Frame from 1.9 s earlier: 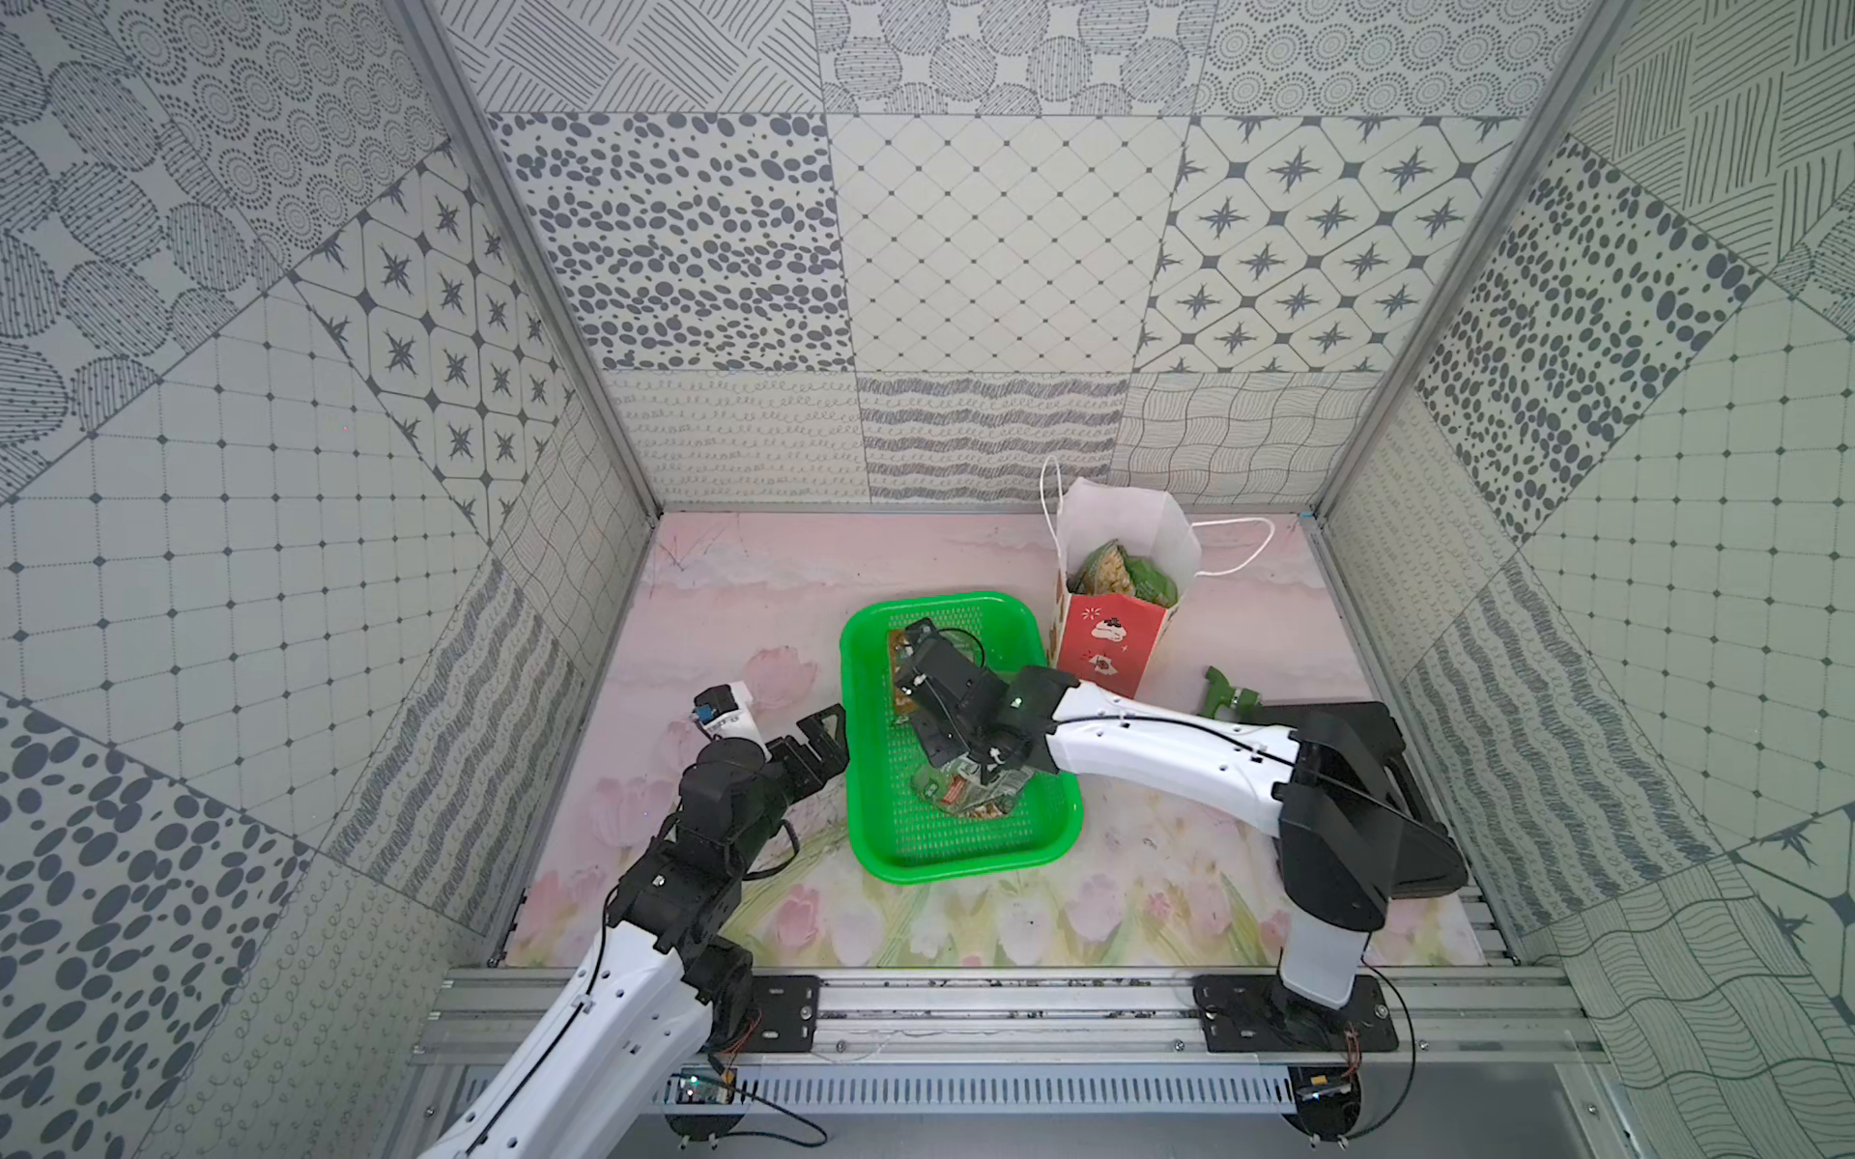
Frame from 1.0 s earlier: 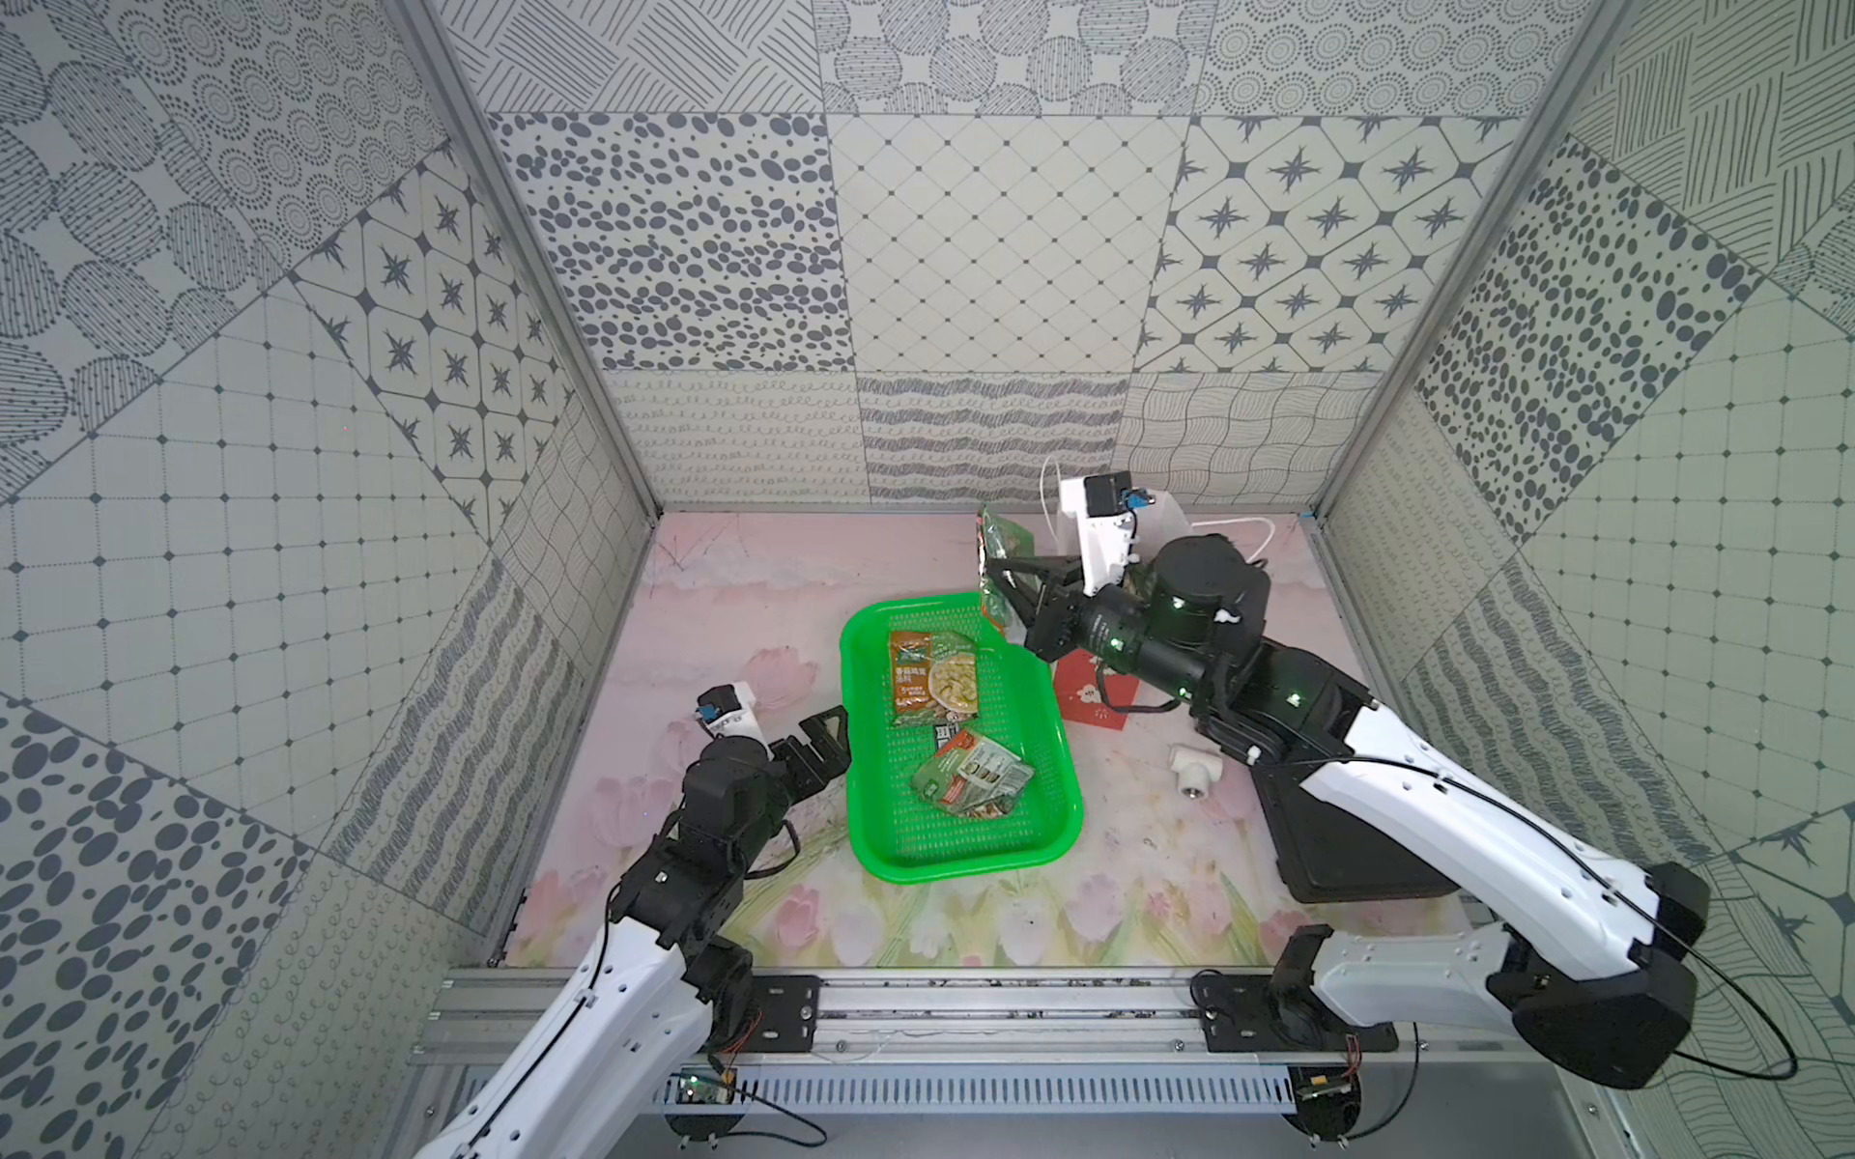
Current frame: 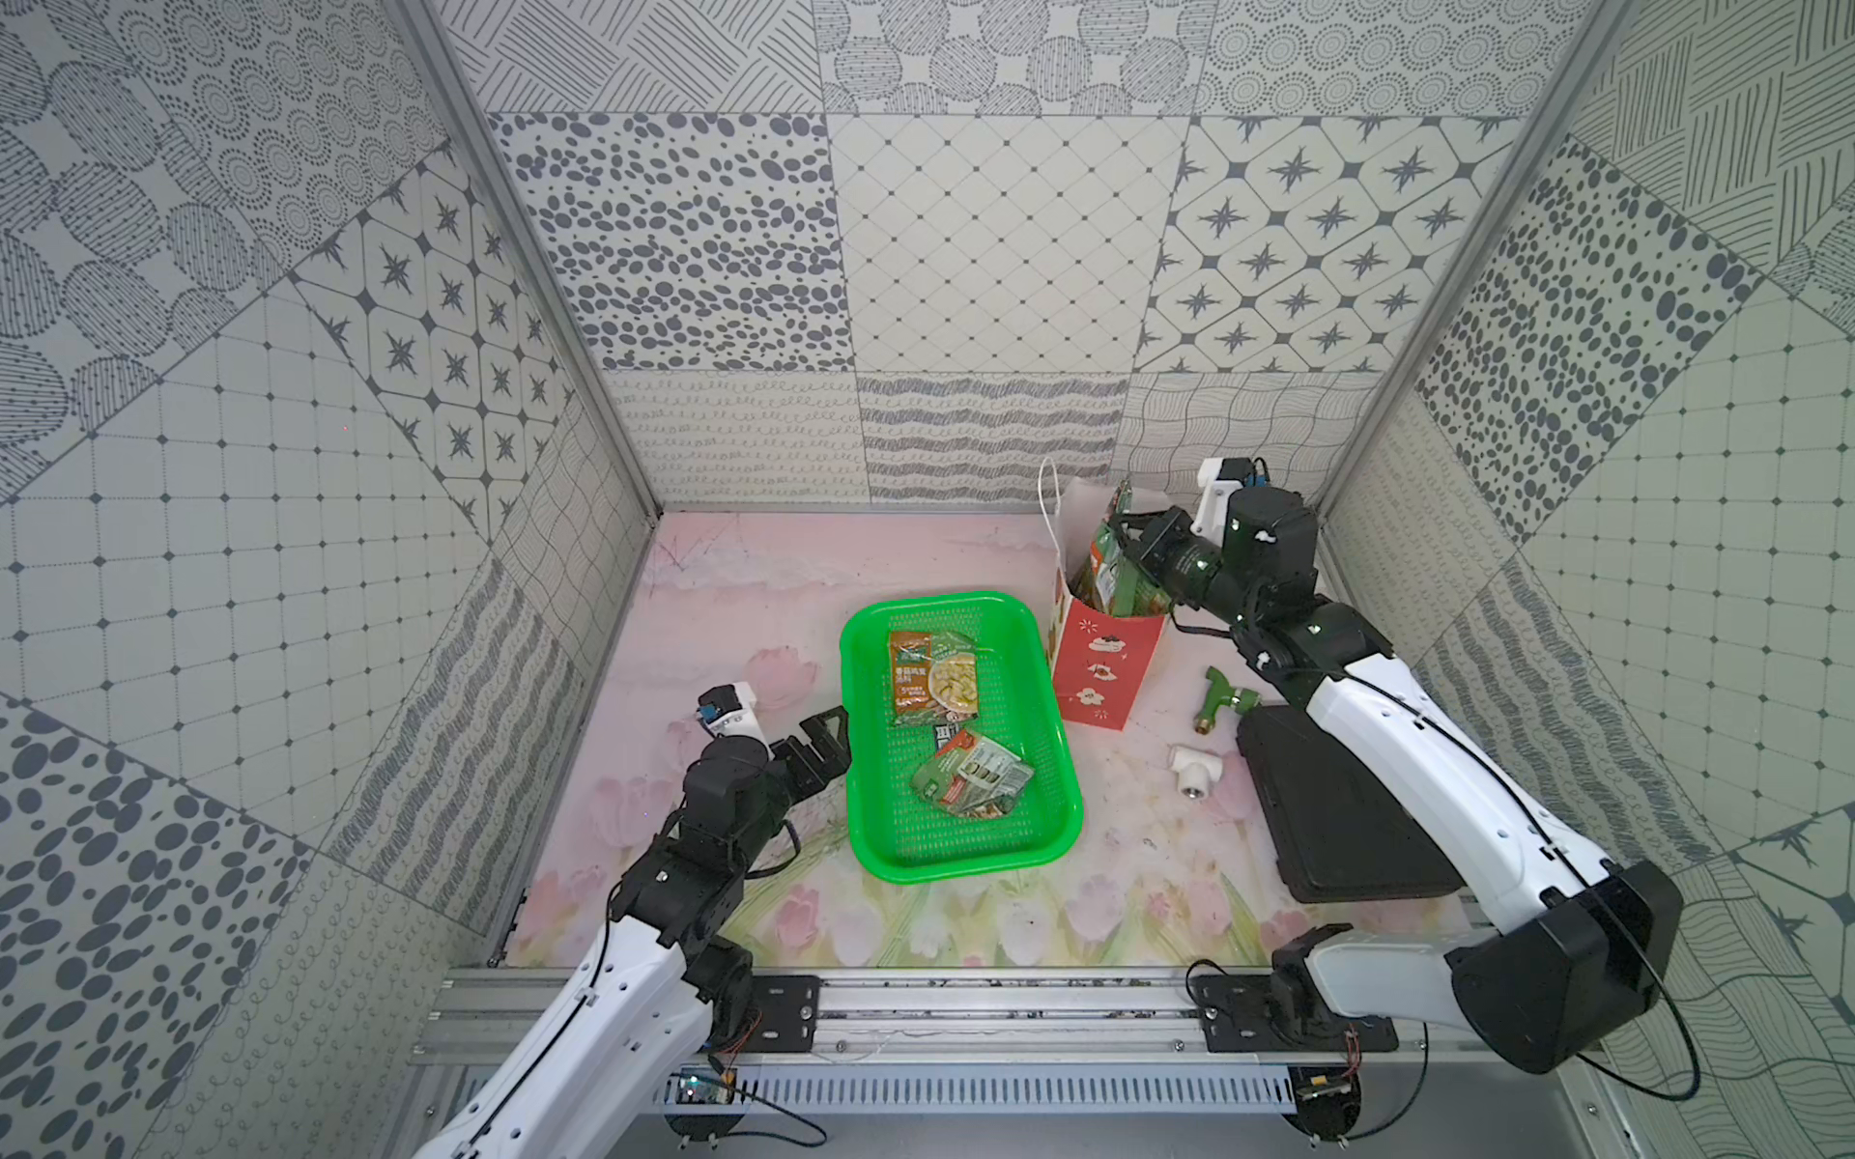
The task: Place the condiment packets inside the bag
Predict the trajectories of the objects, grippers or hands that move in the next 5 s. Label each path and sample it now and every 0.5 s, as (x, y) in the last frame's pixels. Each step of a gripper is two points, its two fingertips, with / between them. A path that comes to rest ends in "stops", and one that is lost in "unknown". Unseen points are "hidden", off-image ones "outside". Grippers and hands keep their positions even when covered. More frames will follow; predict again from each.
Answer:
left gripper: (841, 707)/(846, 756) (844, 709)/(850, 758) (857, 709)/(858, 759) (886, 705)/(882, 757) (925, 694)/(917, 745) (945, 674)/(937, 719) (949, 672)/(937, 712) (936, 670)/(919, 708) (948, 657)/(933, 687) (953, 643)/(941, 670) (954, 644)/(942, 668)
right gripper: (1116, 522)/(1119, 536) (1098, 527)/(1117, 562) (1093, 530)/(1122, 579) (1123, 581)/(1150, 638) (1161, 684)/(1182, 752) (1181, 683)/(1194, 755) stops

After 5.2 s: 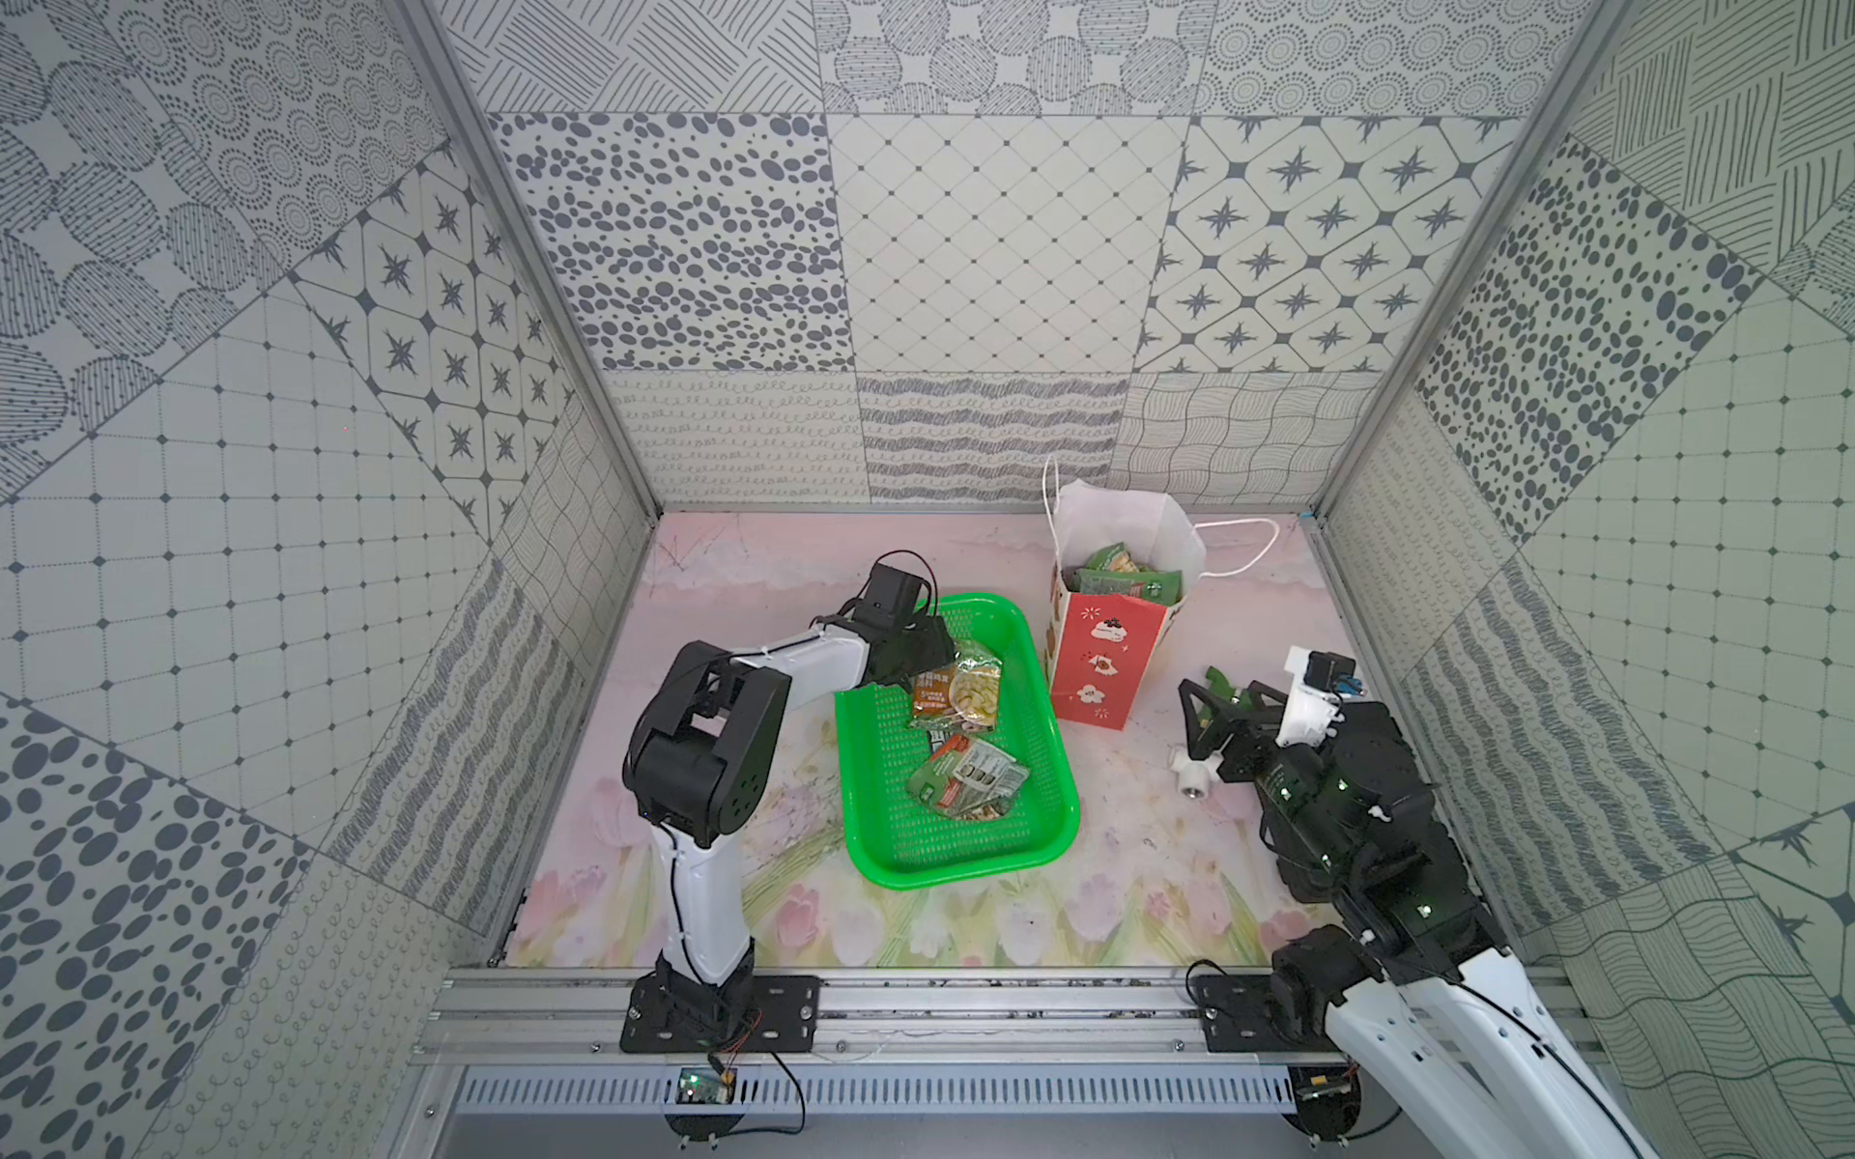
orange condiment packet: (956, 687) (975, 701) (982, 695) (978, 669) (1002, 623) (1065, 557) (1130, 513) (1152, 528) hidden hidden (1107, 574)
left gripper: (954, 646)/(942, 669) (969, 659)/(955, 676) (969, 656)/(959, 668) (965, 631)/(956, 645) (991, 592)/(983, 611) (1059, 537)/(1052, 560) (1133, 504)/(1129, 527) (1165, 513)/(1159, 536) (1164, 535)/(1155, 572) (1123, 581)/(1109, 633) (1009, 665)/(998, 719)

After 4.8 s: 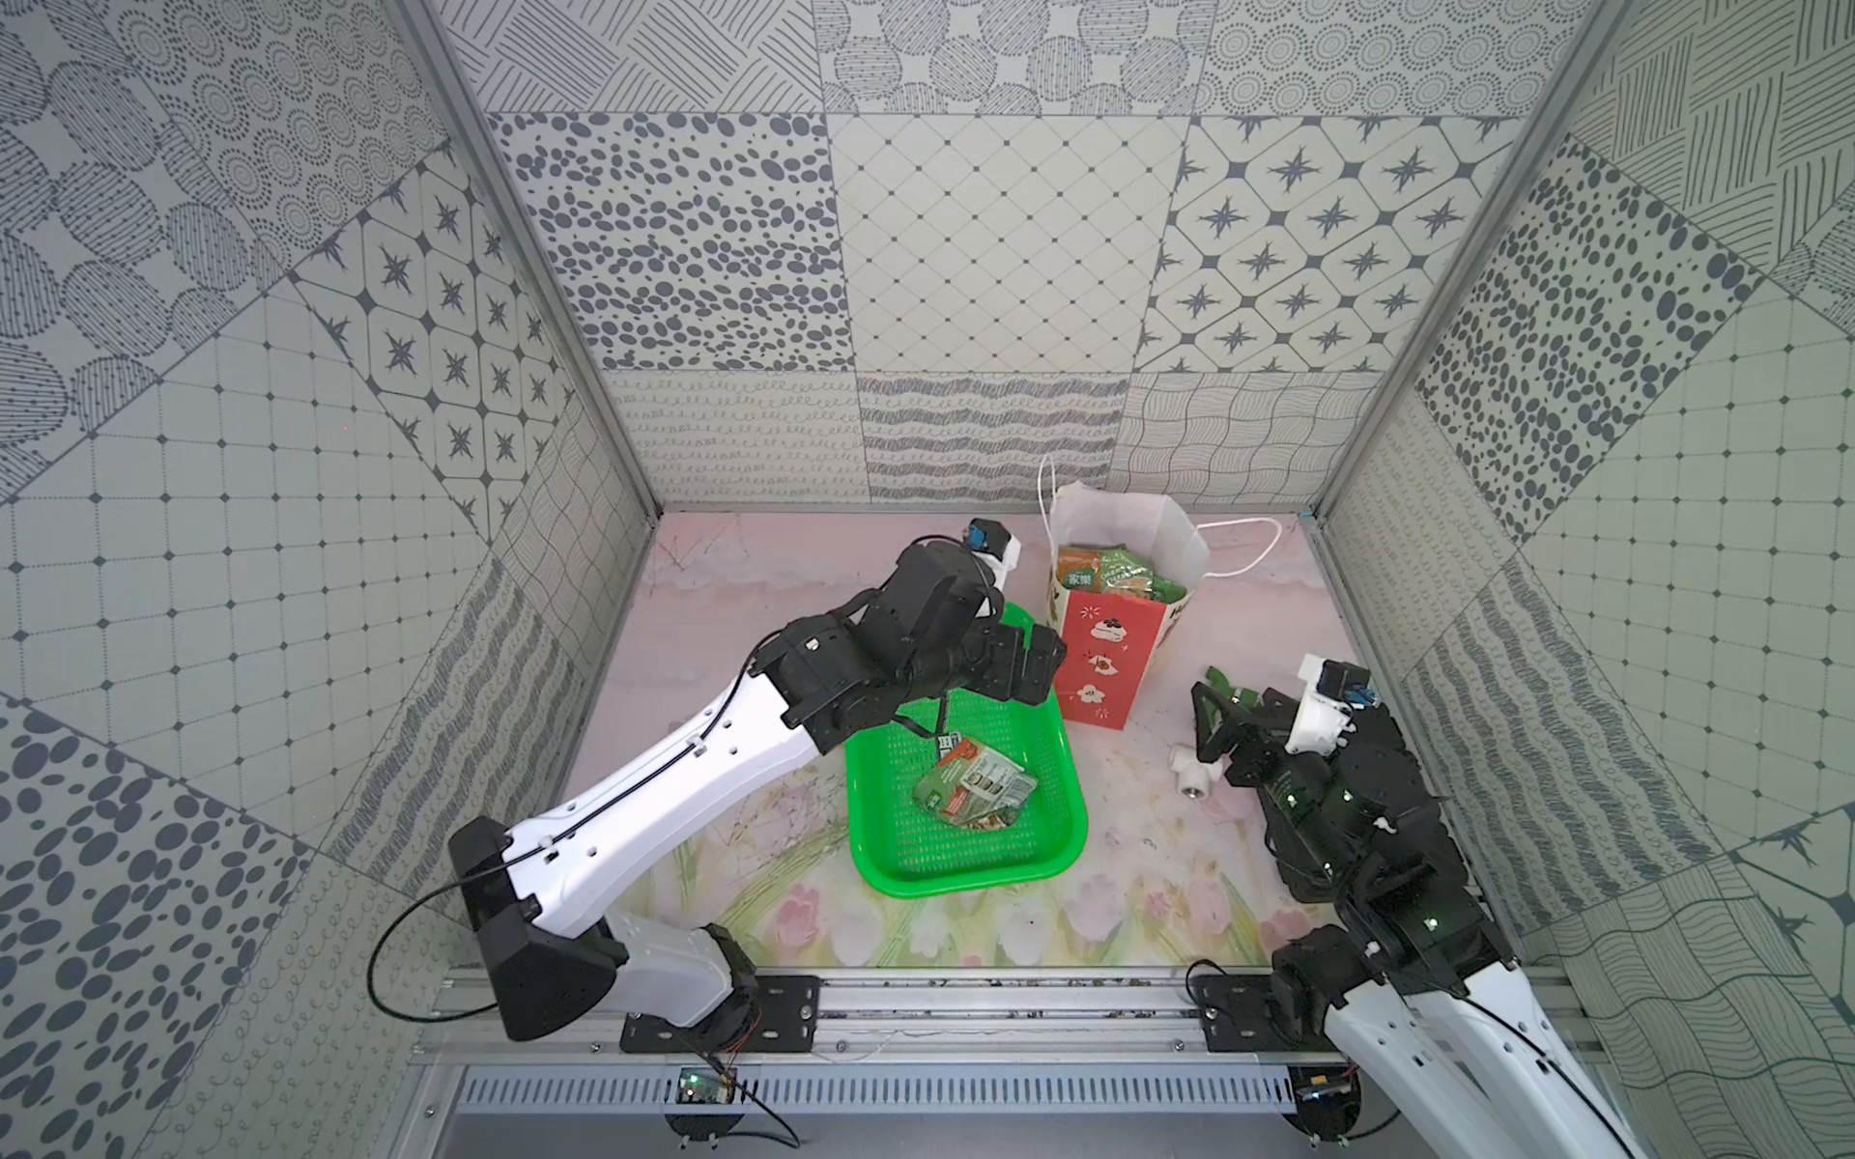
left gripper: (1064, 640)/(1046, 695) (927, 701)/(925, 753) (901, 710)/(904, 759) (894, 704)/(899, 753) (899, 704)/(901, 750) (899, 704)/(901, 750) (897, 701)/(900, 750) (892, 701)/(895, 750) (886, 701)/(889, 750) (880, 700)/(883, 752) (870, 697)/(874, 753)
right gripper: (1194, 684)/(1200, 756) (1154, 690)/(1174, 762) (1032, 745)/(1078, 808) (958, 771)/(1000, 815) (937, 794)/(973, 830) (930, 792)/(961, 823) (939, 783)/(965, 812) (940, 789)/(963, 814) (942, 795)/(960, 816) (952, 769)/(967, 787) (983, 707)/(994, 721)

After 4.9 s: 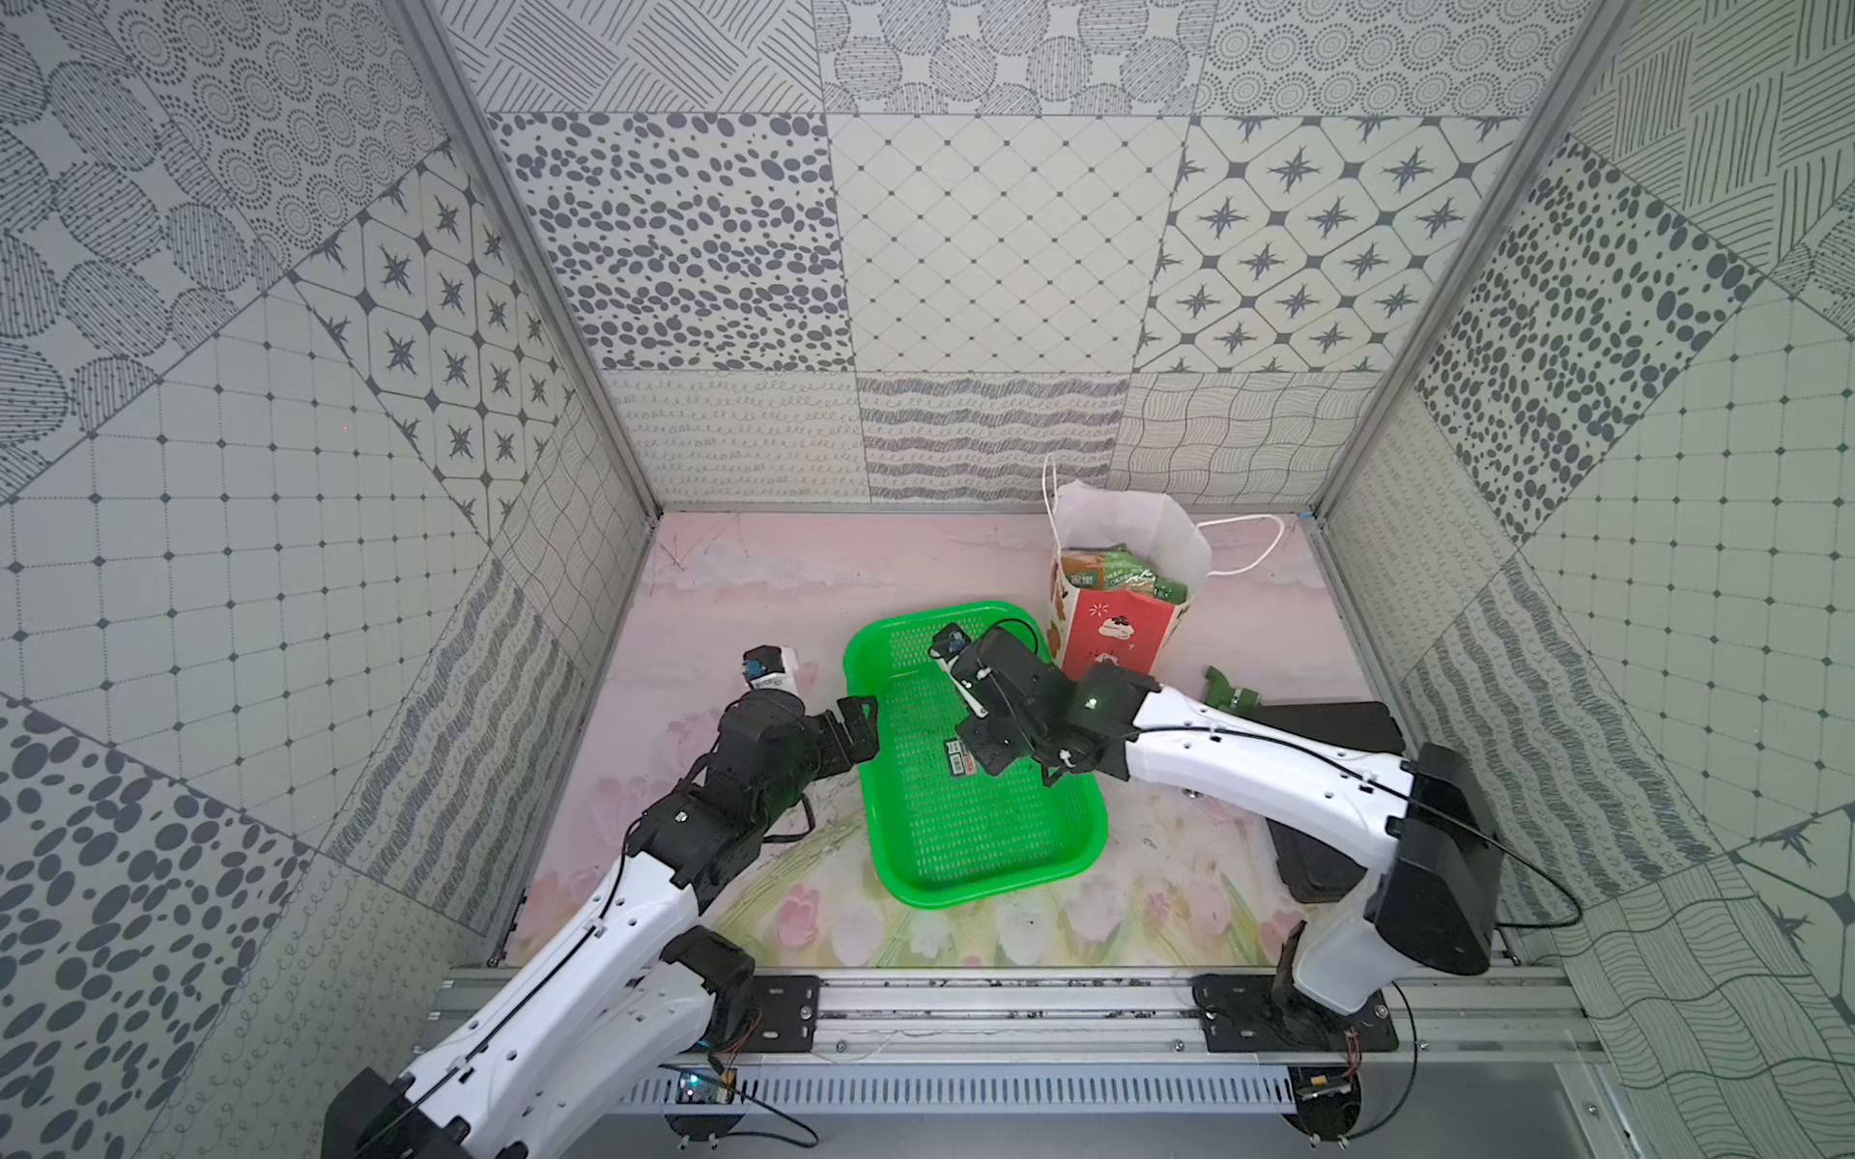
green and red packet with white label: hidden hidden (1148, 493) (1156, 513) (1128, 550) (1107, 562) stops
left gripper: (875, 698)/(878, 753) (851, 693)/(859, 750) (824, 686)/(840, 744) (790, 682)/(814, 736) (769, 682)/(798, 731) (775, 684)/(802, 733) (779, 688)/(803, 740) (789, 715)/(810, 765) (807, 704)/(820, 753) (819, 685)/(828, 734) (826, 680)/(832, 729)
right gripper: (965, 733)/(977, 748) (1052, 601)/(1062, 615) (1128, 507)/(1132, 524) (1141, 520)/(1142, 539) (1119, 556)/(1132, 584) (1111, 563)/(1141, 611) (1196, 609)/(1224, 686) (1236, 680)/(1232, 753) (1247, 702)/(1236, 754) (1252, 688)/(1233, 730) (1217, 658)/(1198, 705)

